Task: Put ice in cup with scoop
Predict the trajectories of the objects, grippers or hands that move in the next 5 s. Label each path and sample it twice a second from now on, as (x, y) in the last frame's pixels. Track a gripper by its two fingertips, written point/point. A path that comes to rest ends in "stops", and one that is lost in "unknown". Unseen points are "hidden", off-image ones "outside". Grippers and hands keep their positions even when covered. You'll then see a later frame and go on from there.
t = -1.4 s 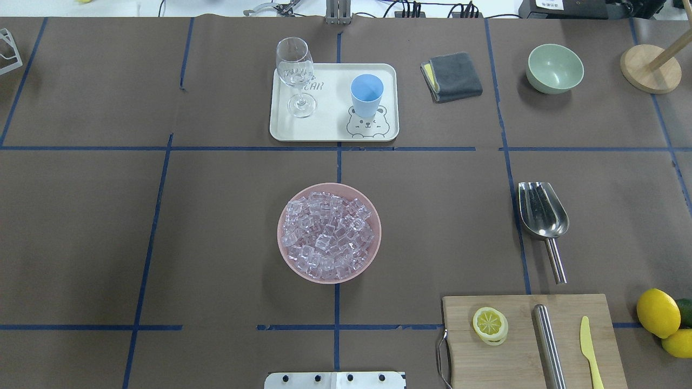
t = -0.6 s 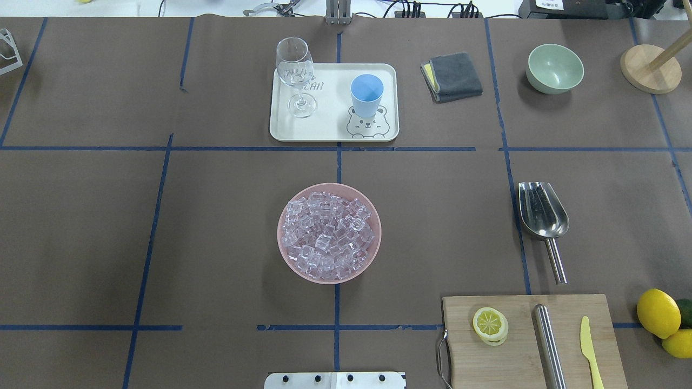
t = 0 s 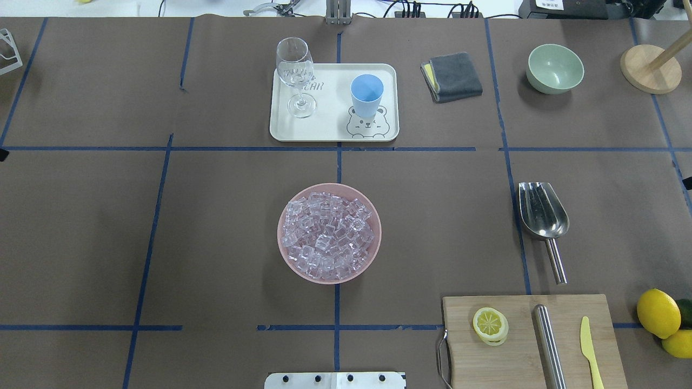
robot's left gripper: outside/(4, 160) (78, 155)/(91, 179) (171, 165)/(183, 193) (239, 186)/(245, 222) (263, 215)/(267, 253) (279, 234)/(282, 273) (281, 227)/(285, 267) (280, 220)/(285, 260) (279, 217)/(285, 256) stops
robot's right gripper: (685, 186)/outside (669, 192)/outside (666, 191)/outside (656, 188)/(685, 178) (632, 193)/(659, 180) (606, 199)/(631, 183) (570, 219)/(592, 201) (549, 241)/(576, 230) (547, 257)/(582, 253) (534, 266)/(572, 264) (534, 268)/(573, 267)

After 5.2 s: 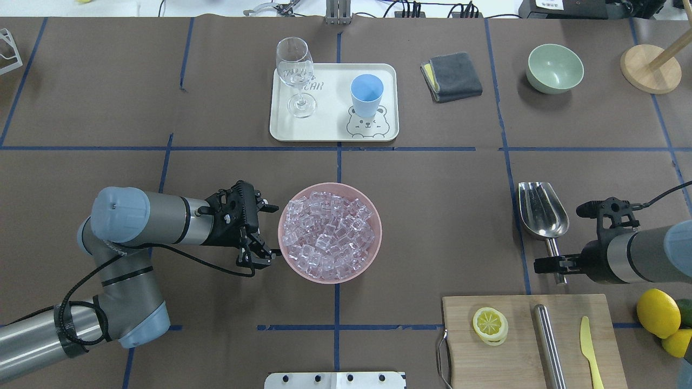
metal ice scoop: (545, 221) (545, 221) (545, 221) (543, 221) (538, 216) (526, 206) (493, 198) (454, 192) (410, 206) (391, 217) (383, 220)
robot's right gripper: (535, 268)/(574, 267) (533, 272)/(571, 270) (535, 272)/(563, 270) (540, 270)/(553, 269) (541, 265)/(550, 265) (536, 257)/(545, 256) (500, 249)/(509, 247) (475, 242)/(484, 237) (442, 258)/(451, 251) (429, 268)/(438, 259) (425, 264)/(433, 255)

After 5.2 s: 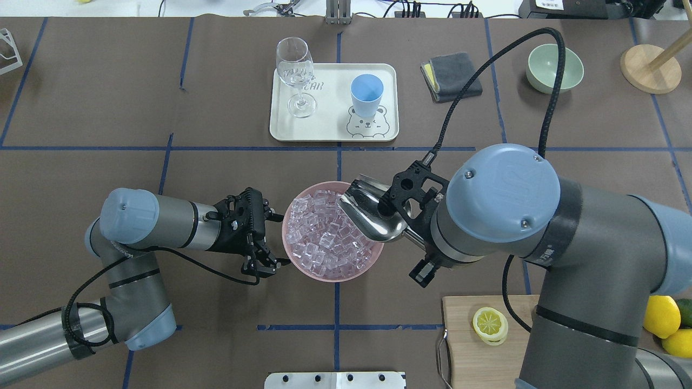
metal ice scoop: (382, 220) (375, 227) hidden hidden hidden hidden (360, 236) (363, 243) (364, 248) stops
robot's right gripper: (430, 262)/(438, 253) (430, 260)/(437, 250) (431, 258)/(436, 246) (434, 257)/(439, 245) (433, 257)/(437, 244) (430, 264)/(434, 251) (426, 263)/(429, 251) (429, 267)/(432, 255) (423, 274)/(426, 262) stops

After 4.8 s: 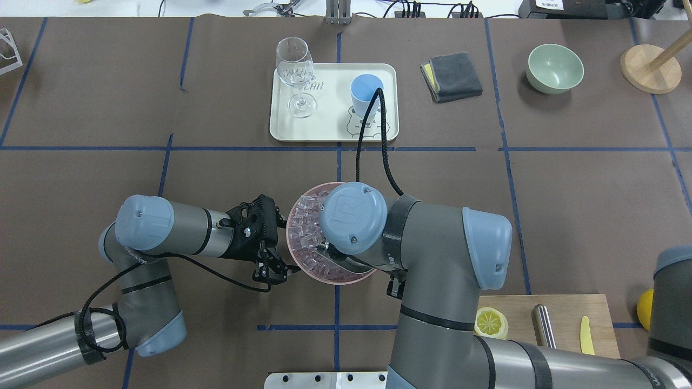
metal ice scoop: (360, 249) (362, 247) (364, 245) (364, 240) (365, 235) (372, 227) (382, 207) (388, 172) (386, 136) (381, 117) (376, 105)
robot's left gripper: (296, 229)/(301, 269) (296, 229)/(301, 269) (295, 229)/(300, 268) (295, 229)/(300, 268) (295, 229)/(300, 269) (295, 228)/(300, 268) (293, 227)/(298, 267) (291, 225)/(296, 264) (283, 205)/(289, 244) (277, 195)/(284, 234) (276, 194)/(283, 233)
robot's right gripper: (418, 274)/(421, 264) (417, 273)/(421, 263) (413, 277)/(418, 267) (409, 281)/(414, 271) (406, 281)/(411, 272) (418, 275)/(424, 266) (413, 266)/(421, 259) (410, 237)/(420, 234) (398, 200)/(409, 197) (389, 176)/(399, 175) (378, 162)/(388, 161)

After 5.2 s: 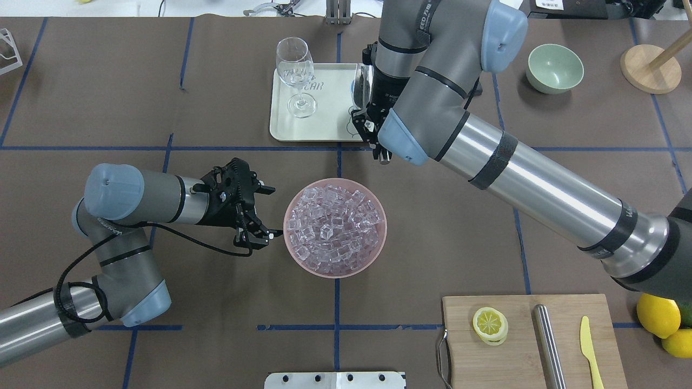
metal ice scoop: (376, 104) (376, 102) (375, 100) (377, 92) (378, 90) (379, 95) (378, 104) (378, 107) (379, 95) (378, 83) (378, 79)
robot's left gripper: (275, 194)/(283, 233) (275, 194)/(282, 233) (275, 193)/(283, 232) (277, 192)/(285, 231) (277, 189)/(286, 228) (277, 186)/(287, 225) stops
robot's right gripper: (376, 159)/(386, 159) (374, 159)/(385, 159) (375, 157)/(386, 157) (378, 153)/(390, 151) (381, 149)/(392, 148) (386, 154)/(398, 153) (383, 168)/(394, 166) (382, 172)/(394, 170) (388, 157)/(399, 155) (381, 148)/(393, 146) (380, 141)/(391, 140)

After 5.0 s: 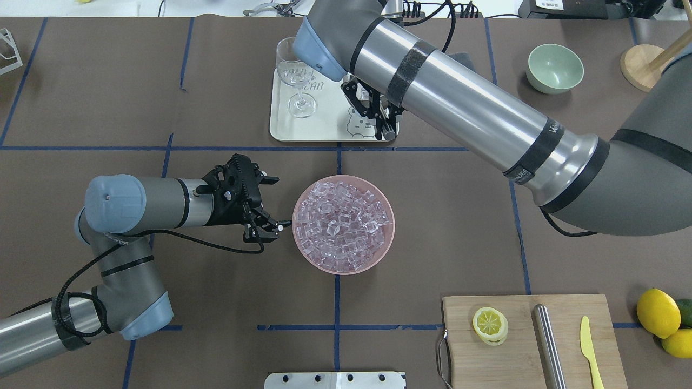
metal ice scoop: (377, 79) (385, 81) (393, 84) (397, 89) (398, 92) (408, 91) (432, 87) (483, 89) (553, 80) (573, 104) (589, 130)
robot's left gripper: (279, 183)/(291, 222) (279, 184)/(291, 223) (281, 185)/(293, 225) (282, 188)/(295, 227) (284, 190)/(296, 230) (285, 191)/(297, 230) (284, 191)/(296, 231) (275, 195)/(287, 235) (253, 209)/(263, 248) (231, 215)/(241, 254) (191, 187)/(205, 223)
robot's right gripper: (379, 142)/(391, 140) (394, 139)/(405, 137) (406, 138)/(417, 135) (421, 134)/(431, 129) (425, 136)/(435, 131) (425, 131)/(435, 127) (454, 130)/(464, 126) (516, 143)/(526, 139) (577, 142)/(587, 139) (608, 160)/(619, 159) (580, 191)/(590, 191)

